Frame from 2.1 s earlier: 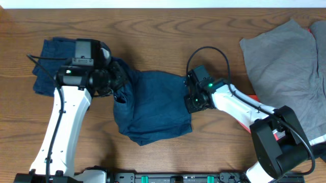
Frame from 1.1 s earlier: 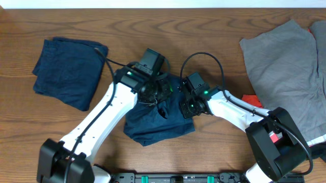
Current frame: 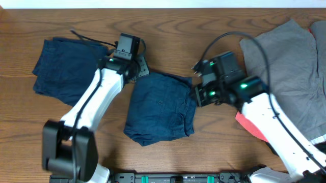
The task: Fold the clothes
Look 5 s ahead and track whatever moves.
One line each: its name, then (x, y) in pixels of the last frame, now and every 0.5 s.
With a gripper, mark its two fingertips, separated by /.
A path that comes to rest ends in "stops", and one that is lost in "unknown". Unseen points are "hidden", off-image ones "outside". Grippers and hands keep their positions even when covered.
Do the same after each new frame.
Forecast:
navy blue shorts: (160, 108) (160, 110) (164, 104) (168, 99) (169, 98) (168, 99) (169, 99) (138, 79) (91, 47) (90, 54) (117, 58)
robot's left gripper: (135, 71)/(146, 68) (134, 90)/(145, 87) (128, 115)/(141, 112) (140, 121)/(152, 119) (135, 77)/(157, 80) (134, 81)/(154, 85) (151, 85)/(159, 86) (140, 74)/(140, 74) (63, 38)/(64, 37) (55, 52)/(56, 51) (88, 54)/(88, 54)
robot's right gripper: (189, 97)/(190, 96) (170, 131)/(172, 130) (190, 113)/(194, 113) (197, 89)/(204, 88) (198, 92)/(206, 91) (198, 93)/(206, 92) (199, 94)/(206, 92) (216, 87)/(226, 87) (220, 87)/(231, 88) stops

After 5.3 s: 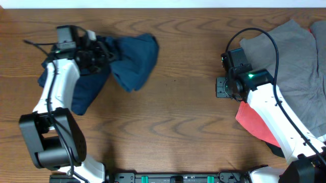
navy blue shorts: (131, 60) (153, 68) (156, 70) (158, 73) (160, 77) (166, 90) (172, 90) (173, 89) (173, 90) (171, 91) (172, 84)
robot's left gripper: (116, 57)/(116, 57) (132, 56)/(133, 56) (141, 52)/(142, 52) (144, 53)/(144, 52) (157, 58)/(158, 58) (159, 78)/(159, 78) (166, 73)/(166, 72) (167, 74)/(167, 74) (167, 74)/(167, 74) (164, 76)/(165, 76) (161, 74)/(161, 74)
robot's right gripper: (219, 89)/(231, 89) (213, 89)/(225, 89) (192, 99)/(201, 99) (168, 102)/(177, 103) (157, 63)/(166, 65) (209, 69)/(221, 72) (219, 83)/(234, 86) (202, 81)/(215, 84) (182, 74)/(192, 73) (178, 78)/(179, 78) (180, 68)/(180, 67)

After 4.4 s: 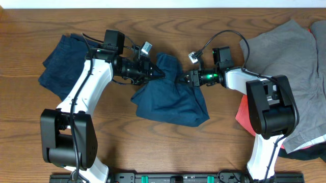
navy blue shorts: (171, 93) (172, 85) (173, 79) (172, 81) (174, 82) (176, 84) (180, 81) (191, 78) (192, 81) (186, 88) (180, 95)
robot's left gripper: (165, 76)/(165, 76) (161, 76)/(162, 76) (161, 54)/(162, 54) (163, 63)/(164, 63) (166, 64)/(167, 64) (171, 66)/(171, 66) (178, 70)/(178, 70) (193, 84)/(193, 84) (187, 93)/(187, 93) (179, 104)/(180, 104) (172, 103)/(173, 103)
robot's right gripper: (177, 80)/(180, 79) (179, 71)/(179, 71) (186, 54)/(186, 53) (193, 69)/(196, 69) (208, 81)/(217, 82) (199, 84)/(206, 85) (200, 64)/(200, 64) (214, 48)/(214, 48) (214, 55)/(214, 56) (207, 60)/(208, 60) (201, 63)/(208, 63)

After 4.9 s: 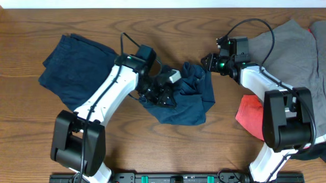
navy blue shorts: (180, 95) (178, 95) (176, 95) (176, 95) (175, 95) (175, 92) (186, 98) (191, 100) (192, 100) (197, 105) (203, 110)
robot's left gripper: (175, 106)/(176, 106) (164, 96)/(166, 97) (164, 96)/(166, 96) (164, 96)/(166, 96) (162, 92)/(163, 93) (151, 71)/(157, 72) (156, 72)/(164, 73) (155, 73)/(169, 75) (155, 67)/(172, 71) (161, 80)/(176, 84) (168, 108)/(181, 109)
robot's right gripper: (202, 61)/(208, 62) (197, 85)/(205, 81) (195, 81)/(200, 74) (188, 84)/(192, 77) (189, 81)/(189, 81) (199, 81)/(199, 81) (219, 93)/(219, 93) (226, 99)/(238, 102) (225, 100)/(238, 104) (214, 97)/(218, 98) (216, 94)/(224, 95)

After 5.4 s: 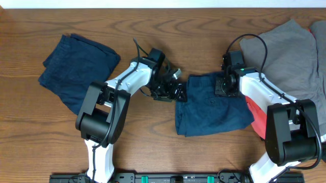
navy blue shorts: (212, 106) (212, 106) (214, 106) (216, 107) (187, 92) (139, 69) (90, 45) (83, 58) (76, 72) stops
folded navy garment: (78, 72) (78, 72) (78, 72) (78, 72) (78, 72) (78, 72) (78, 73) (76, 77) (74, 80) stops
robot's left gripper: (174, 101)/(188, 101) (183, 100)/(200, 104) (190, 98)/(208, 102) (201, 100)/(206, 101) (194, 92)/(195, 92) (122, 45)/(123, 45) (80, 43)/(81, 42) (64, 62)/(65, 61) (44, 84)/(60, 66) (32, 71)/(50, 52) (55, 95)/(69, 77)
robot's right gripper: (218, 91)/(226, 92) (216, 92)/(225, 93) (217, 94)/(226, 95) (218, 95)/(227, 96) (216, 89)/(236, 91) (230, 78)/(252, 81) (230, 78)/(252, 82) (229, 79)/(251, 82) (229, 81)/(251, 84) stops

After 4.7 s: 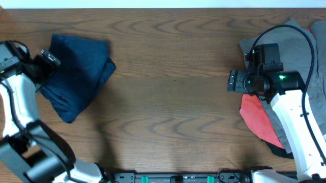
robot's left gripper: (44, 82)/(60, 63) (51, 92)/(65, 74) (53, 70)/(74, 54) (102, 101)/(126, 94) (109, 104)/(135, 102) (102, 111)/(130, 112) stops
robot's right gripper: (229, 81)/(252, 85) (229, 83)/(252, 86) (225, 78)/(251, 83) (223, 93)/(249, 99) (222, 95)/(248, 102) (226, 105)/(252, 110) (222, 113)/(247, 118) (226, 111)/(250, 116) (235, 100)/(262, 101) (235, 103)/(263, 101) (234, 103)/(263, 100)

